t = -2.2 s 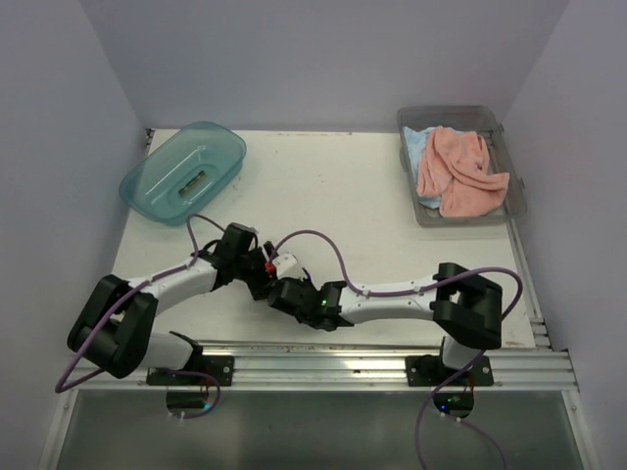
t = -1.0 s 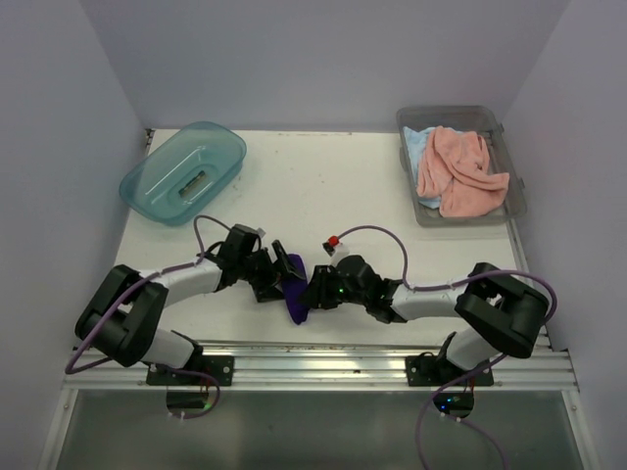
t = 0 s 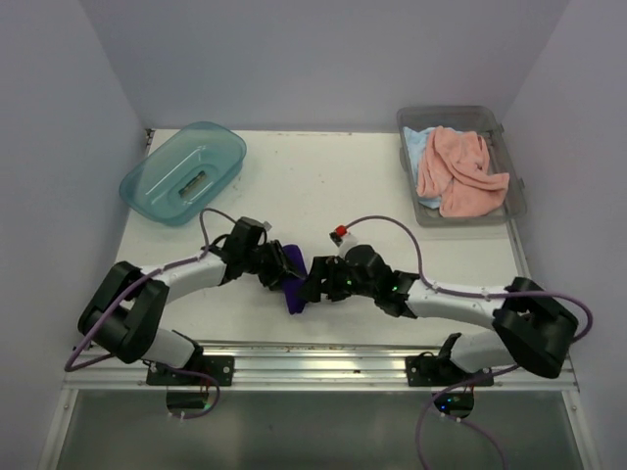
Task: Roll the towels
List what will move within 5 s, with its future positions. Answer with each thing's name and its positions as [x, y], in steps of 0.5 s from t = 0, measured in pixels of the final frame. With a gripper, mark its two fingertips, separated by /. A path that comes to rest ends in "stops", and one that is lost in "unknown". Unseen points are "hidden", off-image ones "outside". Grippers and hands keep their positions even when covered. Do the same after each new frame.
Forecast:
rolled purple towel: [293, 279] [257, 190] [218, 148] [216, 141] [217, 148] [218, 151] [218, 154] [217, 159] [212, 164] [208, 169] [205, 169]
robot's left gripper: [298, 283]/[304, 278] [262, 197]/[268, 190] [219, 151]/[224, 143] [221, 143]/[223, 136] [223, 153]/[225, 146] [224, 156]/[226, 149] [223, 163]/[228, 150] [219, 169]/[228, 147] [214, 175]/[225, 153] [207, 177]/[221, 156] [200, 183]/[217, 161]
robot's right gripper: [296, 292]/[317, 288] [341, 265]/[369, 260] [346, 271]/[377, 267] [340, 274]/[371, 270] [333, 271]/[364, 266] [328, 268]/[359, 263] stops

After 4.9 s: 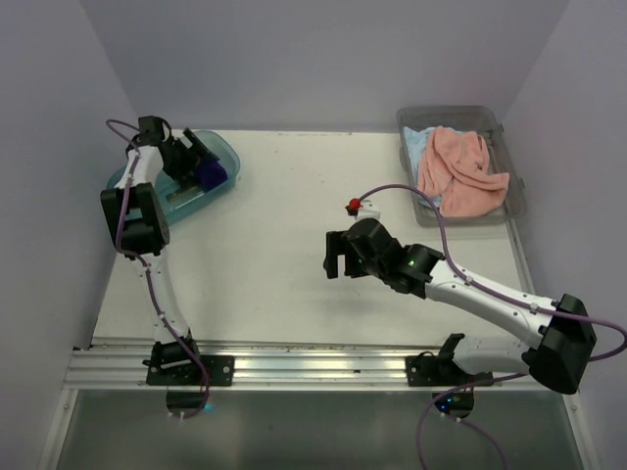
robot's left gripper: [201, 181]/[218, 159] [196, 182]/[213, 162] [204, 176]/[213, 164] [213, 177]/[227, 160] [205, 181]/[224, 162] [195, 172]/[216, 153] [178, 153]/[204, 136] [232, 184]/[263, 178] [231, 200]/[262, 194] [230, 203]/[262, 197] [230, 205]/[261, 199]
robot's right gripper: [325, 264]/[356, 258] [328, 266]/[359, 261] [329, 266]/[360, 261] [328, 269]/[359, 263] [327, 268]/[358, 263] [329, 266]/[360, 260] [359, 242]/[395, 241] [419, 176]/[445, 189] [428, 185]/[432, 188] [436, 146]/[451, 155] [434, 191]/[434, 191]

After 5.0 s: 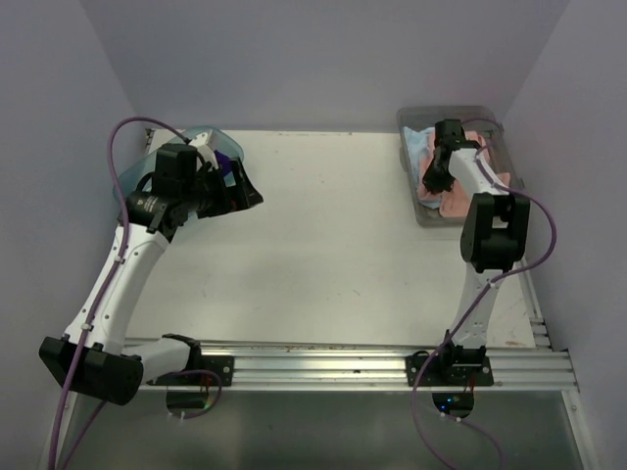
pink towel: [460, 174] [443, 168] [397, 206] [370, 253] [366, 260] [365, 255] [358, 220] [342, 182] [333, 193] [326, 219] [320, 244]
robot's left gripper: [230, 205]/[261, 198] [231, 207]/[262, 200] [212, 209]/[240, 194] [221, 226]/[249, 214] [254, 292]/[283, 286] [283, 289]/[286, 289] [265, 196]/[265, 196] [188, 120]/[188, 120] [213, 197]/[218, 195] [201, 243]/[223, 234] [207, 285]/[227, 273]
robot's right gripper: [432, 191]/[433, 191] [478, 92]/[479, 93] [331, 167]/[331, 167] [336, 232]/[363, 230] [430, 235]/[457, 252] [425, 232]/[434, 239] [453, 169]/[454, 170] [473, 118]/[473, 118] [393, 215]/[410, 225] [390, 242]/[415, 251] [391, 275]/[417, 283]

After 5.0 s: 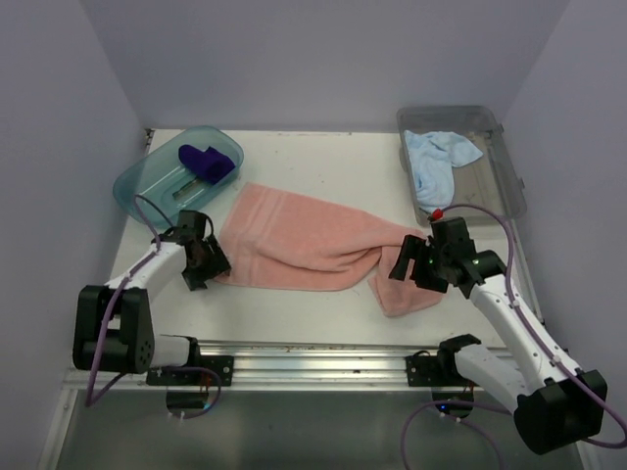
pink towel: [319, 246] [310, 229] [301, 213] [300, 211] [318, 250] [322, 258] [322, 258] [319, 256] [302, 227] [341, 208] [330, 275]
robot's left gripper: [207, 285]/[227, 273] [216, 271]/[216, 271] [206, 223]/[206, 223] [153, 197]/[153, 197] [189, 269]/[189, 269] [184, 262]/[184, 262] [183, 256]/[183, 256] [181, 251]/[181, 251] [158, 188]/[158, 188] [129, 147]/[129, 147] [85, 200]/[85, 200]
robot's right gripper: [391, 275]/[417, 283] [381, 307]/[408, 308] [399, 240]/[399, 240] [436, 192]/[440, 193] [410, 264]/[442, 271] [409, 299]/[432, 315] [409, 317]/[428, 336] [416, 316]/[416, 317] [447, 212]/[447, 212] [544, 196]/[545, 197] [596, 237]/[597, 237]

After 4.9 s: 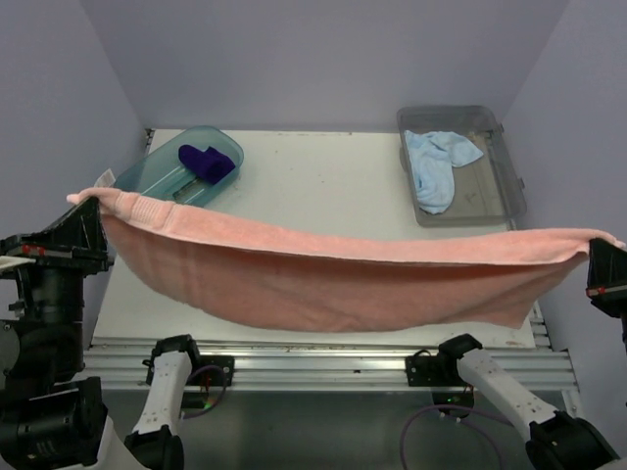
pink towel: [331, 272] [323, 288] [319, 282] [319, 263] [320, 261] [321, 269] [322, 276] stops
robot's left gripper: [90, 194]/[90, 194] [159, 212]/[159, 212] [187, 228]/[187, 228] [179, 208]/[179, 208] [181, 217]/[181, 217] [183, 260]/[183, 260] [181, 266]/[181, 266] [185, 281]/[185, 281] [177, 287]/[197, 267] [211, 265]/[225, 255] [200, 281]/[217, 270]
robot's right gripper: [600, 235]/[601, 235] [482, 252]/[483, 252] [450, 226]/[451, 226] [453, 204]/[454, 204] [453, 229]/[454, 229] [454, 273]/[455, 273] [462, 281]/[463, 281] [459, 295]/[460, 295] [450, 275]/[472, 291] [438, 263]/[447, 267] [434, 265]/[440, 269]

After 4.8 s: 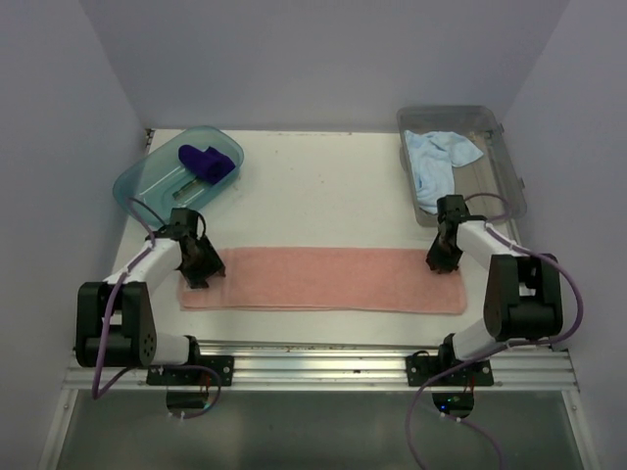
pink towel: [322, 279] [322, 279] [322, 279] [320, 279] [309, 274] [296, 266] [294, 264] [302, 267] [315, 272] [332, 274] [343, 275]
robot's left gripper: [208, 284]/[223, 274] [176, 278]/[189, 265] [178, 286]/[190, 276] [185, 276]/[185, 276] [155, 227]/[155, 227] [183, 197]/[183, 197] [197, 199]/[197, 199] [213, 203]/[213, 203] [278, 216]/[278, 216] [358, 236]/[358, 236] [396, 243]/[396, 243]
robot's right gripper: [433, 268]/[439, 271] [435, 252]/[443, 256] [432, 252]/[441, 257] [432, 252]/[441, 257] [429, 257]/[438, 262] [415, 267]/[415, 267] [411, 261]/[411, 262] [421, 257]/[421, 257] [412, 284]/[412, 284] stops

